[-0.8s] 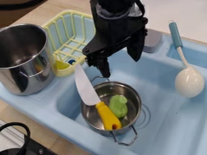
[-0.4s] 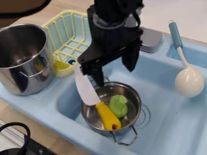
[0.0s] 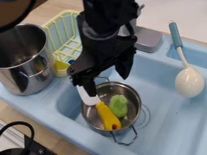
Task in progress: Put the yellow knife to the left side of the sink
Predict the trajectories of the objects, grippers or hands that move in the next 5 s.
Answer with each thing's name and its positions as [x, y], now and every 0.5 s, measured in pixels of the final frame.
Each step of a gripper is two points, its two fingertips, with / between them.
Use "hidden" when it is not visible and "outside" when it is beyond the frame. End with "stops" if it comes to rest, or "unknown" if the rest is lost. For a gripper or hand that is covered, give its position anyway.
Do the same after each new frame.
toy knife with yellow handle: [96, 100] [96, 100] [96, 100] [96, 100] [95, 101] [94, 95] [92, 89] [90, 83] [114, 81] [142, 84] [157, 103]
green toy vegetable: [118, 106] [118, 106] [118, 107] [118, 107] [118, 107] [120, 108] [121, 109] [123, 110] stops
black robot gripper: [93, 96]/[125, 79] [90, 110]/[119, 90] [90, 113]/[117, 94] [91, 115]/[114, 98] [91, 118]/[112, 102] [92, 111]/[108, 99] [93, 103]/[104, 96] [94, 96]/[100, 92] [119, 92]/[125, 89] [147, 93]/[154, 90] [159, 111]/[167, 109]

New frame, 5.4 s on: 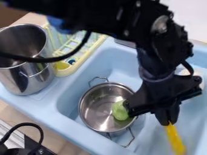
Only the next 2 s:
toy knife with yellow handle: [165, 118] [170, 115] [164, 117] [157, 120] [153, 122]
black robot gripper: [165, 125]/[173, 123] [169, 122]/[177, 120] [158, 123]/[167, 121] [136, 118]/[164, 111] [122, 116]/[162, 105]

